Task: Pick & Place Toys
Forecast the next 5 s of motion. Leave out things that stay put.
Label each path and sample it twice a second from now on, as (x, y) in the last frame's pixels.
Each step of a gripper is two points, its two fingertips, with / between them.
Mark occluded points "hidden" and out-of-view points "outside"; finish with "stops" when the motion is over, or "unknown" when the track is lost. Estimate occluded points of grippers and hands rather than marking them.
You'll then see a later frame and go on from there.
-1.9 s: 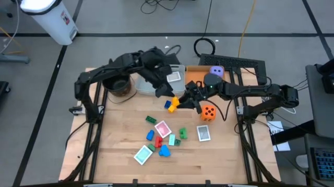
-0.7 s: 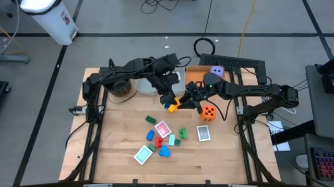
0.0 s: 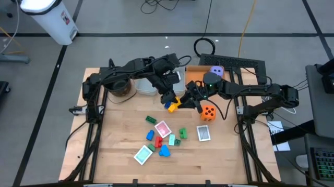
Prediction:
yellow toy block: (177, 101) (177, 101) (177, 101) (172, 96) (162, 83) (150, 72) (144, 69) (146, 71) (146, 73) stops
robot's left gripper: (177, 99)/(178, 102) (178, 99)/(178, 102) (178, 99)/(178, 102) (175, 98)/(175, 101) (164, 83)/(165, 86) (145, 61)/(148, 63) (144, 68)/(147, 69) (144, 67)/(148, 68) (145, 70)/(148, 70) (146, 71)/(150, 72) (146, 72)/(149, 73)
robot's right gripper: (178, 107)/(176, 104) (178, 107)/(176, 104) (178, 107)/(176, 103) (178, 105)/(176, 100) (181, 96)/(179, 91) (182, 97)/(182, 93) (181, 94)/(182, 90) stops

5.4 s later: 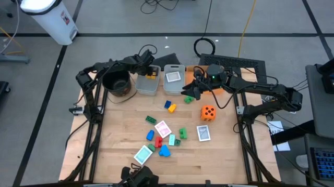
robot's left gripper: (147, 72)/(150, 72) (146, 72)/(150, 72) (147, 71)/(151, 72) (148, 65)/(151, 65) (156, 46)/(157, 48) (166, 71)/(166, 74) (165, 93)/(166, 96) (154, 108)/(155, 112) (150, 114)/(150, 118) (149, 116)/(150, 120) (153, 107)/(154, 111)
robot's right gripper: (181, 92)/(182, 89) (181, 92)/(182, 89) (181, 92)/(182, 89) (181, 92)/(182, 89) (181, 92)/(182, 88) (180, 95)/(182, 91) (180, 106)/(180, 100) (176, 105)/(176, 99) (175, 112)/(176, 105) (175, 123)/(176, 114) (179, 112)/(179, 106)

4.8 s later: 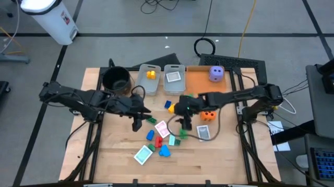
green toy block: (189, 99) hidden (189, 99) (189, 99) (188, 99) hidden hidden hidden hidden (170, 83) (169, 82)
robot's left gripper: (152, 111)/(153, 116) (154, 106)/(155, 110) (154, 102)/(155, 106) (154, 102)/(155, 106) (154, 102)/(155, 106) (154, 102)/(155, 106) (154, 103)/(155, 107) (154, 103)/(155, 107) (154, 103)/(155, 107) (161, 89)/(162, 92) (161, 76)/(163, 80)
robot's right gripper: (176, 120)/(176, 113) (186, 104)/(186, 98) (188, 104)/(187, 97) (188, 105)/(186, 99) (190, 101)/(188, 95) (192, 102)/(190, 96) (190, 100)/(189, 97) (188, 103)/(188, 103) (180, 101)/(180, 101) (172, 88)/(172, 88) (171, 87)/(171, 87)

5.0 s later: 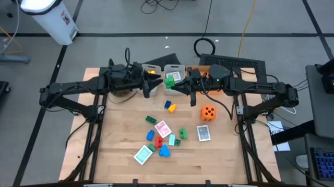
green toy block: (169, 82) (167, 80) (164, 81) (164, 80) (164, 80) (164, 79) (165, 79) (165, 80) (163, 79) (158, 78) (153, 78)
robot's left gripper: (161, 76)/(163, 80) (168, 77)/(170, 86) (169, 76)/(171, 84) (169, 75)/(171, 84) (168, 75)/(170, 83) (168, 77)/(169, 82) (168, 77)/(169, 82) (168, 78)/(169, 82) (167, 76)/(168, 80) (156, 69)/(159, 72) (149, 69)/(152, 70)
robot's right gripper: (171, 87)/(171, 87) (168, 86)/(168, 86) (166, 88)/(166, 88) (166, 87)/(166, 87) (166, 87)/(166, 87) (166, 87)/(166, 87) (166, 87)/(166, 87) (166, 89)/(166, 85) (170, 83)/(170, 77) (179, 79)/(180, 73) (183, 84)/(185, 79)

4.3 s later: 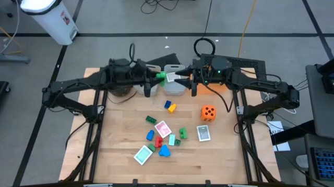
green toy block: (161, 78) (155, 78) (149, 78) (144, 77) (143, 77) (143, 77) (144, 77) (144, 76) (142, 78) (140, 77) (141, 74)
robot's left gripper: (163, 74)/(164, 78) (150, 66)/(153, 68) (145, 74)/(149, 74) (143, 76)/(147, 77) (141, 75)/(145, 75) (142, 73)/(146, 74) (141, 74)/(145, 74) (143, 75)/(146, 76) (142, 76)/(146, 77) (139, 76)/(143, 78) (141, 70)/(144, 72)
robot's right gripper: (175, 80)/(176, 74) (182, 82)/(183, 76) (184, 86)/(186, 80) (185, 87)/(186, 81) (185, 87)/(186, 82) (185, 87)/(186, 82) (186, 87)/(187, 82) (186, 85)/(187, 80) (184, 88)/(186, 83) (185, 83)/(187, 78) (186, 80)/(188, 76)

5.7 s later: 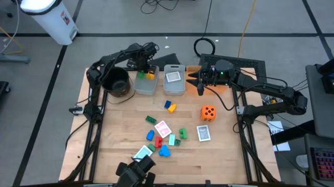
robot's left gripper: (140, 72)/(144, 73) (143, 75)/(146, 76) (143, 74)/(147, 75) (142, 74)/(146, 74) (143, 73)/(146, 74) (143, 73)/(147, 74) (143, 73)/(147, 74) (143, 74)/(148, 74) (146, 66)/(149, 67) (160, 67)/(161, 69) (158, 107)/(157, 110)
robot's right gripper: (186, 80)/(188, 76) (186, 81)/(188, 77) (186, 82)/(188, 77) (186, 82)/(188, 77) (186, 82)/(188, 77) (186, 82)/(188, 77) (186, 82)/(188, 77) (186, 82)/(188, 78) (186, 82)/(188, 78) (186, 83)/(187, 80) (181, 97)/(182, 93)

